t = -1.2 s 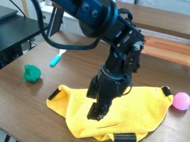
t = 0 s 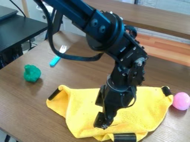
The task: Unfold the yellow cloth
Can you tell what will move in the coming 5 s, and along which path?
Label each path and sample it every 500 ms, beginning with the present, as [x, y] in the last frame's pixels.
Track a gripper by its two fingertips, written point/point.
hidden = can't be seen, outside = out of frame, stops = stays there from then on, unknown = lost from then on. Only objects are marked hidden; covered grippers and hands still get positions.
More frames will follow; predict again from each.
yellow cloth: [109, 110] [109, 111] [109, 111] [109, 112] [109, 113] [109, 113] [108, 111] [108, 110] [109, 109] [107, 104] [105, 100]
black robot gripper: [97, 104]/[96, 126] [99, 109]/[97, 130] [100, 113]/[98, 134] [102, 118]/[99, 136] [102, 124]/[101, 130] [101, 124]/[100, 131] [99, 122]/[98, 131] [96, 119]/[96, 123] [93, 106]/[95, 109] [93, 83]/[96, 86] [93, 70]/[96, 72]

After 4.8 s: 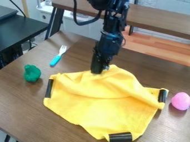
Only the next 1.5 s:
yellow cloth: [105, 100] [105, 98] [105, 96] [103, 93]
black robot gripper: [94, 71]/[96, 73] [92, 68]/[95, 69] [90, 64]/[93, 65] [89, 57]/[91, 59]

